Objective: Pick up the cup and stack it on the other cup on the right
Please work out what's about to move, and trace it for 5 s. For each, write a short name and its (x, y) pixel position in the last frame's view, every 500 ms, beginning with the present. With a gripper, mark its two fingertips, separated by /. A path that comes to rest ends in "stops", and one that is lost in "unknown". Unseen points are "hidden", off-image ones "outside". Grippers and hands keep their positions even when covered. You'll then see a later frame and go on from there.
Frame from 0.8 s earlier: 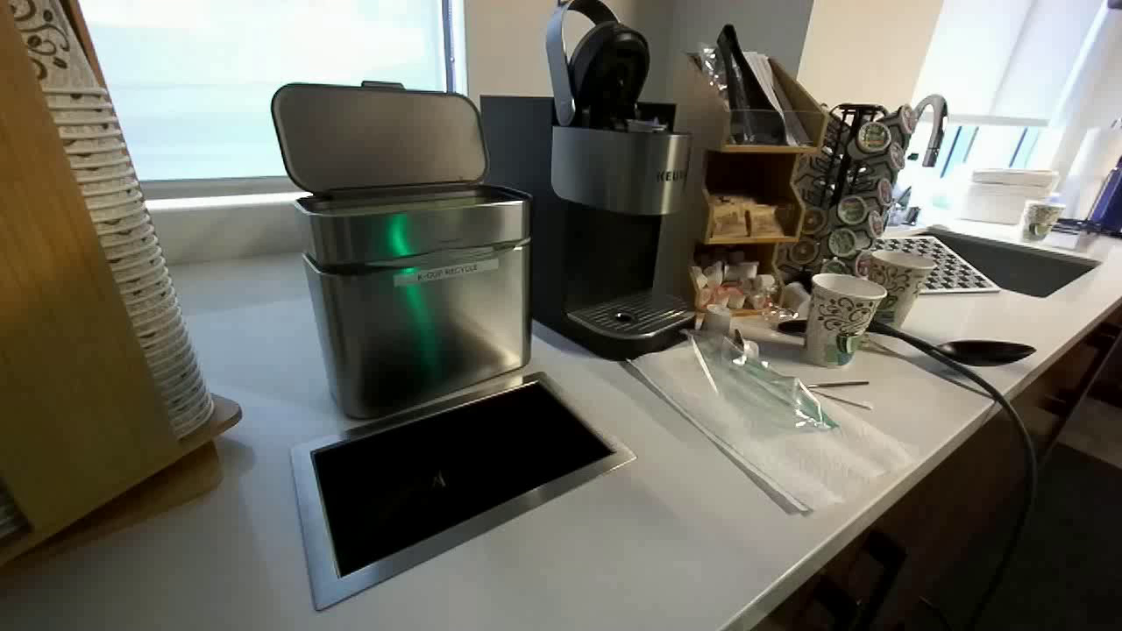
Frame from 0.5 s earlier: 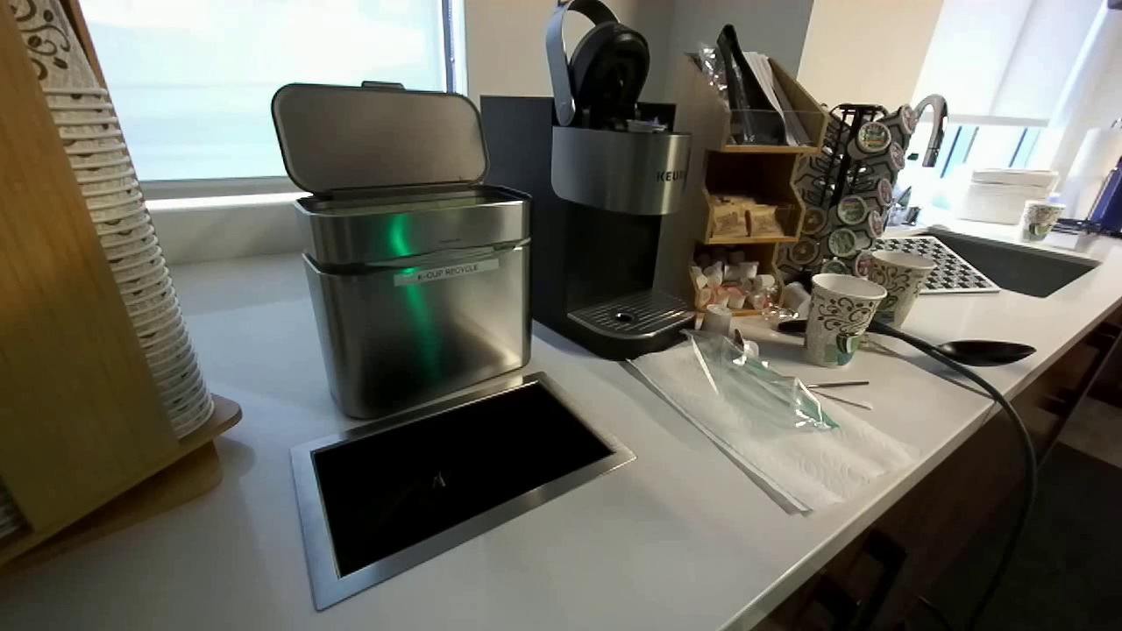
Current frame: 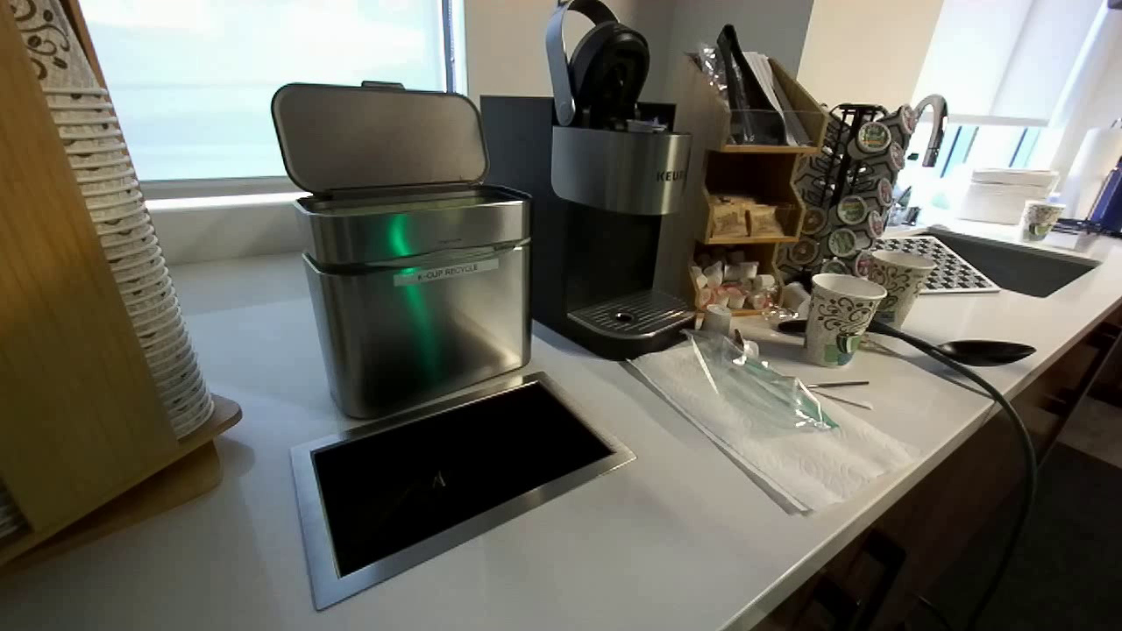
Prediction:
patterned paper cup: (841, 319) (841, 319) (841, 319) (841, 319) (841, 319) (841, 319) (841, 319) (841, 319) (841, 319) (852, 289) (900, 225)
gripper: outside outside (1083, 215)/(1027, 196) (1086, 214)/(1017, 202) (1046, 246)/(969, 229) (992, 302)/(913, 287) (961, 282)/(889, 265) (916, 302)/(876, 293) (891, 299)/(860, 293) (879, 291)/(876, 290) (965, 166)/(962, 166)

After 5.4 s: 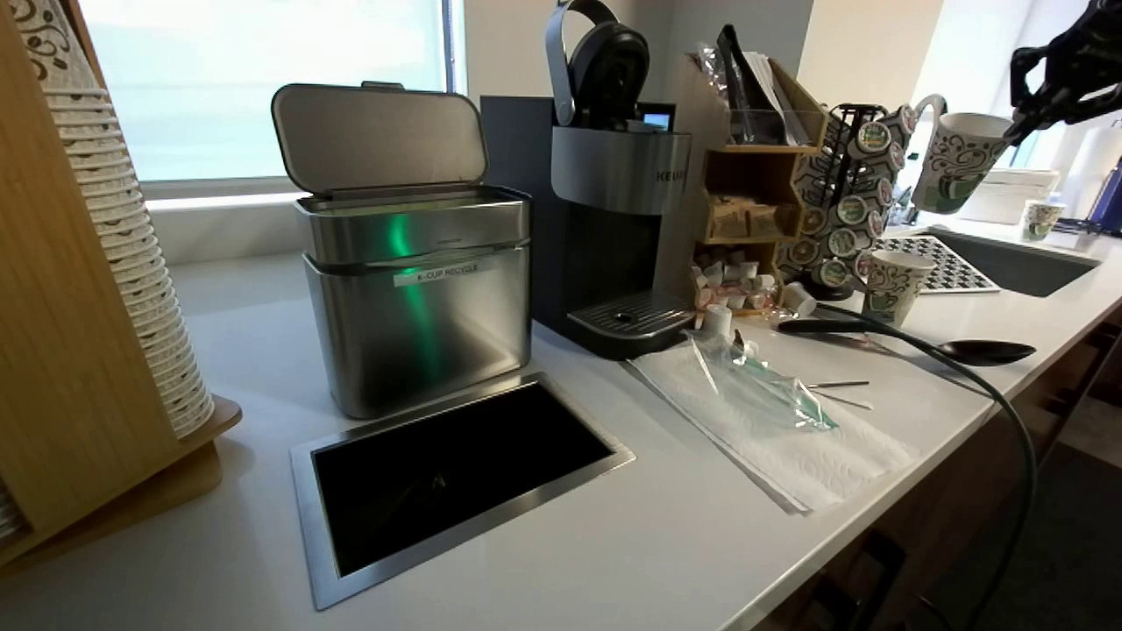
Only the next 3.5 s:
patterned paper cup: (959, 163) (946, 179) (933, 195) (924, 206) (918, 214) (915, 224) (913, 236) (912, 247)
gripper: (1011, 141)/(1008, 140) (1010, 168)/(1007, 167) (981, 178)/(979, 177) (962, 196)/(960, 195) (959, 200)/(956, 199) (957, 202)/(955, 201) (965, 204)/(962, 203) (971, 207)/(957, 201)

